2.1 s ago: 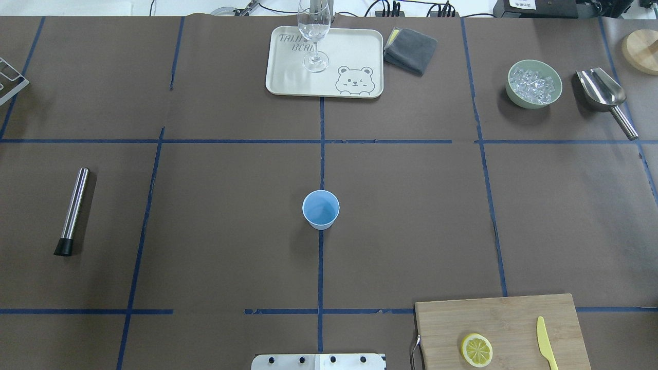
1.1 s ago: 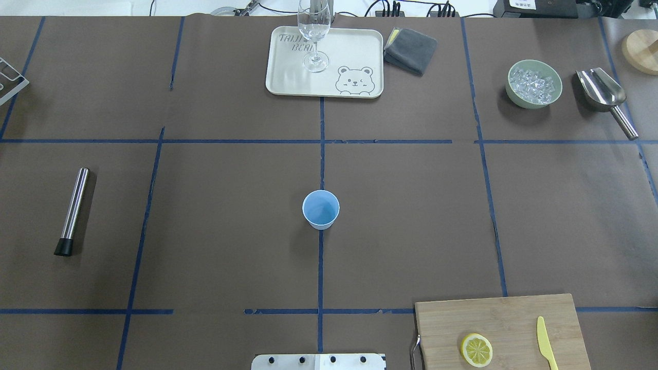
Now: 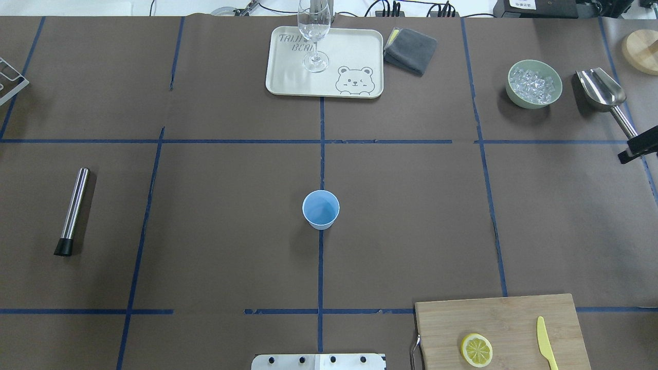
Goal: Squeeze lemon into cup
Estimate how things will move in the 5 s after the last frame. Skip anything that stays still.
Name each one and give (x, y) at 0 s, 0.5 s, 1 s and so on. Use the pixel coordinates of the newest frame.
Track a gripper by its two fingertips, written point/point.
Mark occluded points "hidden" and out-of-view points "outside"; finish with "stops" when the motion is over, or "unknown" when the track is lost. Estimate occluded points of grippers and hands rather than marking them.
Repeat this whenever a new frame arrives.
lemon slice: (476, 349) (476, 349) (476, 349) (476, 349) (476, 349) (476, 349) (476, 349) (476, 348) (478, 341) (479, 334) (487, 328)
lemon slice: (476, 349) (476, 349) (476, 349) (476, 349) (476, 349) (476, 349) (476, 349) (476, 348) (473, 341) (471, 334) (457, 330)
robot's right gripper: (625, 160)/outside (523, 215)/(560, 218) (463, 308)/(503, 310) (460, 347)/(502, 349) (462, 352)/(504, 355) (463, 355)/(504, 357) (459, 355)/(498, 357) (460, 352)/(490, 354) (462, 341)/(489, 343) (464, 334)/(487, 336) (474, 333)/(492, 335)

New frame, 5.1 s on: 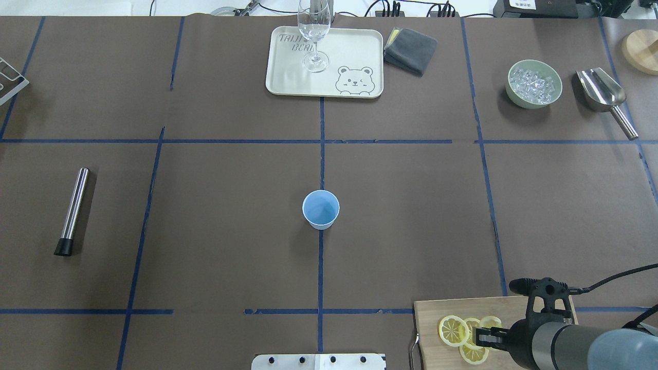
lemon slice: (489, 328) (488, 323) (462, 303) (402, 260) (341, 217) (319, 205) (320, 213) stops
robot's left gripper: outside outside outside outside outside outside outside outside outside (18, 160)/(54, 164) (50, 182)/(86, 185)
robot's right gripper: (475, 333)/(493, 335) (476, 330)/(497, 332) (446, 308)/(466, 312) (372, 242)/(393, 249) (323, 197)/(344, 206) (309, 194)/(333, 203) (308, 197)/(336, 207) (308, 194)/(343, 208) (382, 173)/(419, 186) (503, 153)/(546, 158) (572, 156)/(611, 159)

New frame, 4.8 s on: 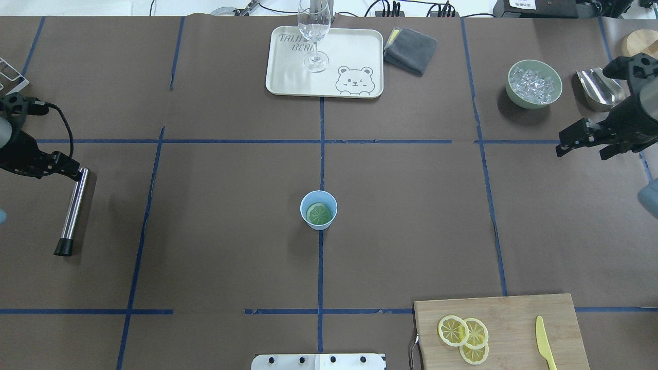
steel muddler with black tip: (72, 212) (72, 212) (72, 210) (72, 209) (117, 190) (214, 187) (290, 168) (315, 161) (326, 179) (327, 182) (327, 185)
robot's left gripper: (41, 174)/(76, 178) (56, 186)/(89, 189) (68, 192)/(91, 194) (79, 189)/(90, 191) (121, 163)/(131, 167) (220, 163)/(230, 169) (304, 138)/(314, 147) (320, 138)/(331, 147) (327, 158)/(339, 167) (329, 162)/(341, 170) (327, 165)/(339, 173)
robot's right gripper: (555, 153)/(596, 156) (576, 157)/(615, 160) stops

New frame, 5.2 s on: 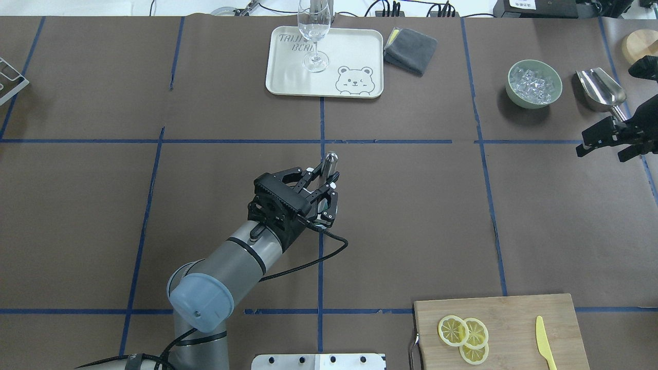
steel muddler with black tip: (326, 186) (327, 185) (328, 184) (329, 167) (300, 126) (230, 124) (141, 143) (95, 167) (67, 193) (60, 201) (60, 201)
robot's left gripper: (325, 166)/(336, 174) (322, 169)/(333, 177) (325, 168)/(336, 176) (330, 143)/(342, 151) (305, 88)/(318, 96) (231, 80)/(245, 84) (132, 111)/(145, 112) (87, 148)/(99, 150) (67, 175)/(80, 176) (62, 183)/(74, 184) (62, 183)/(74, 184)

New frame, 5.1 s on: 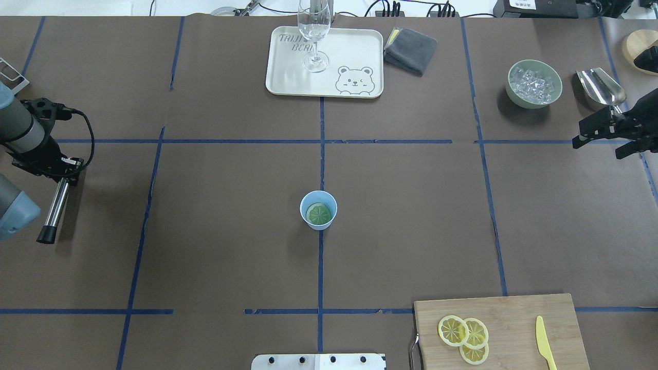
robot's left gripper: (62, 183)/(74, 184) (63, 182)/(76, 183) (61, 181)/(79, 182) (44, 156)/(78, 158) outside/(6, 106) outside outside outside outside outside outside
robot's right gripper: (575, 146)/(616, 155) (575, 147)/(616, 156) (575, 146)/(616, 155) (576, 146)/(617, 155) (595, 141)/(637, 148) (656, 139)/outside outside stops

